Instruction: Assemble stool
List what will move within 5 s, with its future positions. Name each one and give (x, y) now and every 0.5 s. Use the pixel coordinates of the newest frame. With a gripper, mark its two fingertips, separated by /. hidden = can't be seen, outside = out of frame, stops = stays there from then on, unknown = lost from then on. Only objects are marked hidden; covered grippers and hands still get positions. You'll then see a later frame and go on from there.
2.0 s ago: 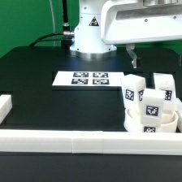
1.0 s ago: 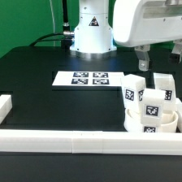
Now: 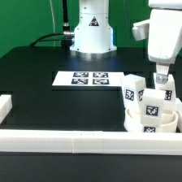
white stool leg: (165, 94) (163, 94) (161, 94) (159, 94) (159, 95) (159, 95) (161, 96) (163, 97) (166, 97) stops
white stool leg: (152, 108) (150, 109) (146, 109) (143, 109) (139, 109) (137, 109) (137, 109) (138, 109) (140, 108) stops
white stool leg: (134, 94) (132, 94) (130, 94) (127, 94) (126, 94) (125, 94) (128, 94) (129, 94) (130, 94) stops
round white stool seat: (151, 121) (149, 121) (146, 121) (143, 121) (141, 121) (140, 121) (142, 121) (142, 121) (144, 121) stops
gripper: (162, 80)/(167, 72) (164, 86)/(168, 77) (163, 84)/(166, 79) (153, 84)/(164, 81) (150, 83)/(166, 82) (150, 82)/(168, 83) (154, 83)/(172, 85) (158, 83)/(171, 86) (162, 83)/(171, 87) (161, 82)/(172, 89) (157, 75)/(175, 84)

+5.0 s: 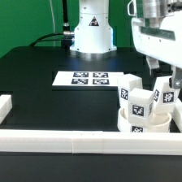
white stool leg: (166, 96) (166, 96) (166, 96) (166, 96) (166, 96) (166, 96) (166, 96) (166, 96) (166, 96) (164, 97) (157, 99)
white stool leg: (140, 108) (140, 108) (140, 108) (140, 108) (140, 108) (140, 108) (140, 108) (140, 108) (140, 108) (137, 108) (124, 106)
round white stool seat: (144, 121) (144, 121) (144, 121) (144, 121) (144, 121) (144, 121) (144, 121) (144, 121) (144, 121) (143, 121) (136, 120)
gripper: (157, 75)/(175, 84) (152, 77)/(178, 83) (149, 73)/outside (148, 76)/outside (158, 77)/outside (159, 79)/(177, 72) (165, 82)/(165, 73) (168, 87)/(161, 77) (161, 88)/(157, 82) (158, 88)/(159, 83) (150, 87)/(156, 84)

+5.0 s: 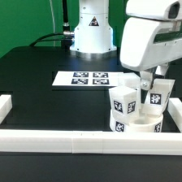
white stool leg: (157, 99) (153, 100) (151, 100) (150, 100) (151, 100) (154, 100) (157, 100) (161, 101) (165, 101) (168, 100) (168, 100)
white stool leg: (124, 106) (117, 102) (117, 98) (122, 94) (129, 92) (133, 92) (132, 94) (133, 96) (138, 100) (142, 104) (141, 104)
white stool leg: (130, 92) (134, 91) (142, 91) (153, 91) (165, 92) (169, 93) (166, 92) (161, 91) (153, 91) (147, 91) (146, 92)
round white stool seat: (136, 120) (133, 119) (135, 117) (140, 116) (148, 116) (152, 116) (152, 117) (152, 117) (152, 118) stops
gripper: (150, 87)/(156, 84) (141, 87)/(155, 85) (140, 86)/(158, 86) (139, 86)/(158, 87) (143, 85)/(161, 88) (155, 86)/(168, 90) (161, 86)/(169, 91) (168, 86)/(171, 92) (179, 88)/(176, 94) (180, 87)/(177, 93) (180, 87)/(175, 94)

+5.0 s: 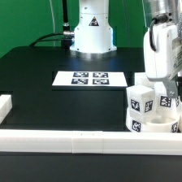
gripper: (180, 87)/(175, 94) outside/(177, 85) (174, 76)/(180, 86) (163, 73)/outside (152, 74)/outside (148, 78)/outside (157, 78)/outside (157, 83)/outside (163, 87)/outside (162, 93)/outside (164, 93)/(178, 89)

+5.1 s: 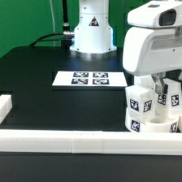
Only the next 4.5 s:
white stool leg: (168, 100) (165, 100) (161, 101) (164, 102) (170, 102) (173, 103) (174, 103) (174, 103) stops
white stool leg: (140, 104) (135, 103) (130, 102) (130, 100) (134, 99) (136, 100) (137, 101) (137, 102) stops
white stool leg: (146, 92) (144, 92) (143, 91) (148, 91) (155, 92) (154, 91) (152, 91) (151, 91) (150, 91) (149, 91)
round white stool seat: (152, 119) (148, 119) (144, 119) (147, 119) (151, 119) (152, 119) stops
gripper: (164, 93)/(178, 89) (157, 93)/(173, 90) (152, 92)/(171, 92) (153, 91)/(171, 93) (163, 91)/(178, 95) (168, 91)/(177, 96) (173, 91)/(176, 96) (179, 90)/(176, 96) (179, 91)/(174, 96) (180, 84)/(174, 93)

